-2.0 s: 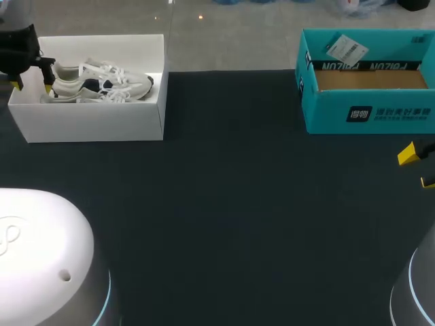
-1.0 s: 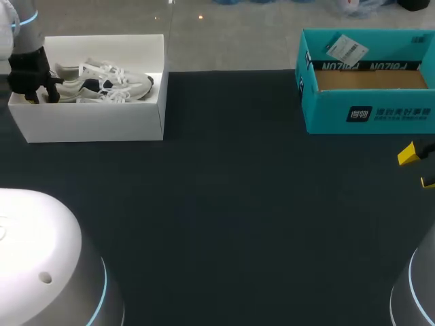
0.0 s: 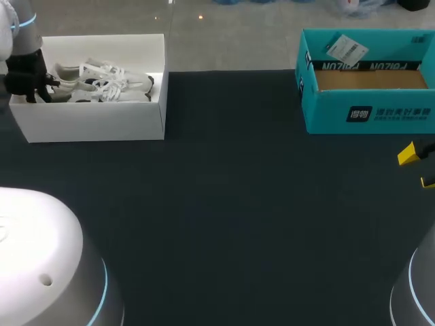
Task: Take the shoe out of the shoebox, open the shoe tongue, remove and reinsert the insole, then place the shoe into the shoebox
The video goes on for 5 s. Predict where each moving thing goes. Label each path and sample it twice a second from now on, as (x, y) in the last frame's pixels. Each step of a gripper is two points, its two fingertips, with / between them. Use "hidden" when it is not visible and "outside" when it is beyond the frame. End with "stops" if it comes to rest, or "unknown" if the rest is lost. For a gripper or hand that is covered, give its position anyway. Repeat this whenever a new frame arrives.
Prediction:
white sneaker with black logo: (94, 102) (87, 85) (79, 66) (72, 47) (71, 42) stops
robot's left gripper: (44, 111)/(40, 110) (36, 90)/(31, 89) (22, 66)/(17, 66) (14, 46)/(9, 45) (13, 40)/(7, 39) stops

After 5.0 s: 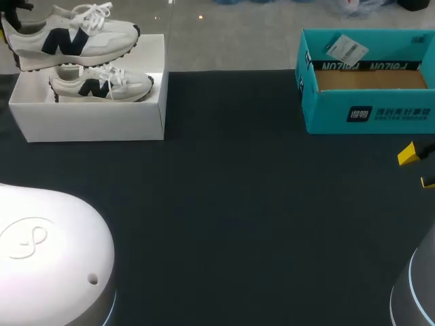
white sneaker with black logo: (71, 40) (71, 40) (72, 40) (83, 45) (117, 63) (132, 81) (147, 99) (165, 117) (187, 133) (208, 155) (225, 168)
robot's left gripper: (13, 40)/(7, 39) (13, 40)/(7, 39) (13, 40)/(7, 39) (21, 44)/(15, 43) (58, 66)/(52, 64) (84, 96)/(77, 95) (81, 97)/(75, 96) (91, 104)/(85, 103) (113, 134)/(107, 133) (135, 157)/(129, 156) (151, 168)/(144, 167)

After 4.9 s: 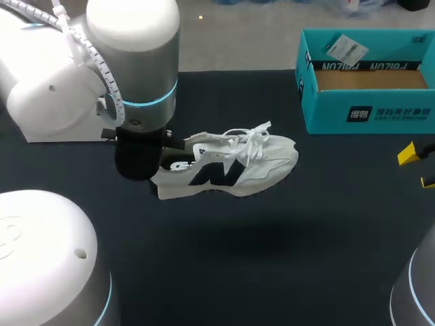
white sneaker with black logo: (224, 164) (230, 187) (237, 212) (236, 222) stops
robot's left gripper: (149, 165)/(142, 164) (157, 186)/(151, 185) (172, 210)/(166, 209) (172, 222)/(167, 220) (187, 219)/(171, 215) (194, 197)/(156, 201) (180, 176)/(145, 195) (155, 169)/(131, 200) (138, 158)/(129, 197) (134, 154)/(124, 194) (134, 151)/(127, 191)

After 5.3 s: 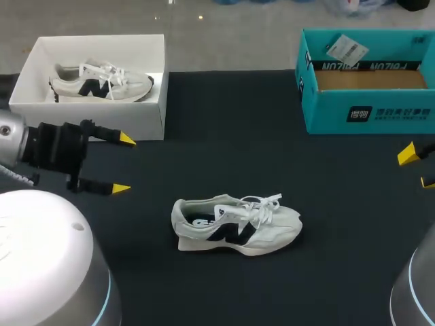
robot's left gripper: (133, 148)/(128, 186) (142, 176)/(137, 206) (144, 187)/(142, 219) (146, 189)/(144, 221) (157, 207)/(157, 239) (170, 206)/(170, 236) (182, 211)/(180, 240) (190, 213)/(188, 242) (194, 216)/(192, 245) (190, 215)/(186, 243) (190, 214)/(187, 240)

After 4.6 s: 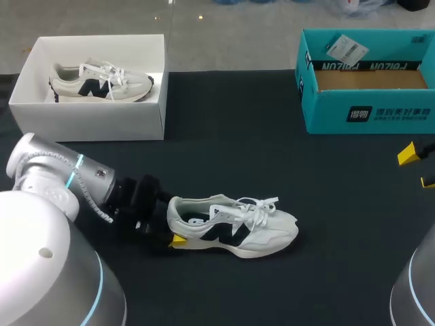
robot's right gripper: (399, 163)/(421, 182) (399, 163)/(421, 182) (399, 163)/(421, 182) (399, 163)/(421, 182) (388, 168)/(412, 186) (323, 205)/(360, 218) (307, 211)/(349, 220) (285, 228)/(328, 230) (257, 219)/(299, 223) (230, 220)/(271, 221) (210, 210)/(249, 210)

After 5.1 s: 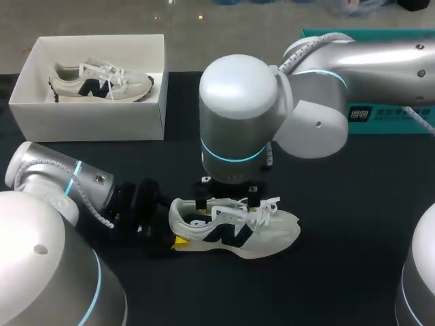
robot's right gripper: (207, 211)/(246, 210) (202, 213)/(239, 208) (205, 217)/(241, 209) (211, 222)/(242, 211) (231, 214)/(236, 211) (235, 206)/(237, 206) (253, 202)/(254, 202) (255, 202)/(256, 202) (272, 202)/(273, 202) (274, 203)/(275, 203) (269, 203)/(270, 203)

